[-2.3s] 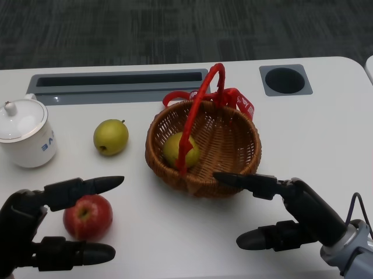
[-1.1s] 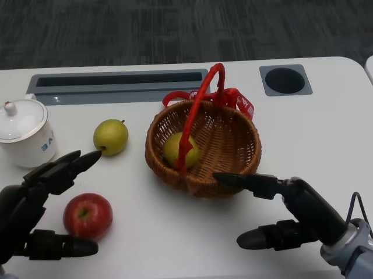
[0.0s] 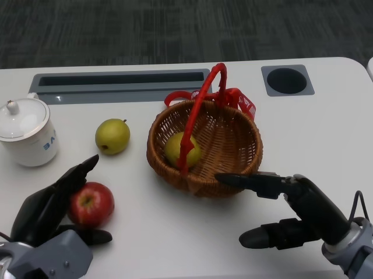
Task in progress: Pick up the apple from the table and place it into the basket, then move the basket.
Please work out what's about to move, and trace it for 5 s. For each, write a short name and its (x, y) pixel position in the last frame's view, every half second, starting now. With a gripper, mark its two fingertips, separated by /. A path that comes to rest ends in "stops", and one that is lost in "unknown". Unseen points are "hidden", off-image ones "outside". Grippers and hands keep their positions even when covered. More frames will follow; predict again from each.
red apple: (90, 205) (96, 201) (100, 194) (116, 171) (136, 136) (147, 103) (166, 106) (180, 123) (188, 140) (207, 161) (221, 159)
left gripper: (112, 238)/(99, 156) (122, 228)/(101, 154) (129, 218)/(104, 150) (145, 197)/(122, 127) (164, 166)/(146, 89) (172, 132)/(156, 59) (185, 133)/(178, 65) (190, 144)/(190, 78) (178, 134)/(174, 53) (161, 146)/(161, 62) (145, 184)/(150, 106)
right gripper: (240, 240)/(215, 176) (240, 241)/(215, 180) (241, 242)/(215, 181) (241, 242)/(215, 182) (240, 243)/(214, 184) (240, 246)/(214, 188) (238, 251)/(213, 193) (239, 255)/(215, 195) (242, 254)/(217, 194) (252, 241)/(225, 180) (262, 220)/(232, 158)

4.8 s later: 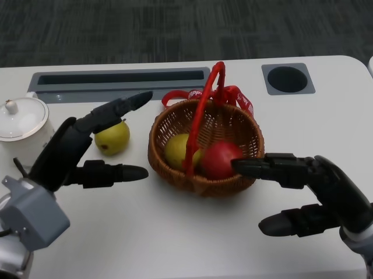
red apple: (221, 160) (221, 157) (224, 155) (223, 156) (224, 156) (225, 157) (226, 154) (224, 149) (221, 148) (225, 149) (229, 150)
yellow-green pear: (182, 151) (181, 151) (181, 151) (181, 151) (181, 151) (181, 151) (183, 152) (185, 158) (183, 162) (185, 159) (187, 155)
left gripper: (148, 173)/(152, 93) (141, 198)/(148, 123) (140, 213)/(150, 140) (136, 213)/(145, 140) (127, 208)/(131, 133) (125, 204)/(125, 128) (125, 199)/(122, 122) (127, 194)/(119, 116) (128, 190)/(114, 112) (125, 186)/(108, 110) (122, 182)/(103, 108)
right gripper: (259, 226)/(231, 163) (262, 209)/(231, 150) (254, 181)/(217, 130) (255, 185)/(216, 141) (250, 191)/(210, 144) (242, 182)/(204, 133) (244, 190)/(206, 147) (247, 197)/(214, 154) (249, 201)/(223, 157) (251, 198)/(228, 159) (254, 196)/(232, 162)

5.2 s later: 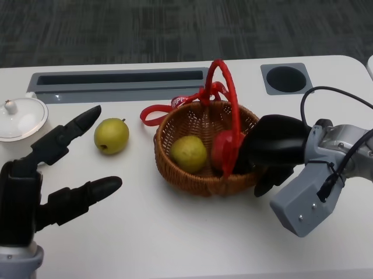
red apple: (231, 151) (257, 130) (284, 109) (301, 100) (303, 98) stops
wicker basket with red handle: (212, 142) (241, 119) (271, 96) (290, 93) stops
yellow-green pear: (188, 154) (219, 130) (249, 107) (269, 98) stops
left gripper: (121, 180)/(100, 107) (122, 216)/(105, 140) (122, 251)/(109, 174) (127, 274)/(120, 199) (130, 272)/(124, 198) (130, 253)/(126, 184) (132, 241)/(129, 175) (129, 231)/(129, 166) (120, 219)/(122, 156) (107, 215)/(108, 152) (110, 214)/(112, 151)
right gripper: (255, 195)/(234, 163) (279, 167)/(255, 139) (303, 139)/(276, 116) (318, 130)/(287, 104) (320, 130)/(280, 97) (328, 129)/(303, 85) (340, 127)/(325, 71) (346, 125)/(338, 59) (338, 130)/(336, 53) (277, 180)/(268, 107) (236, 207)/(218, 139)

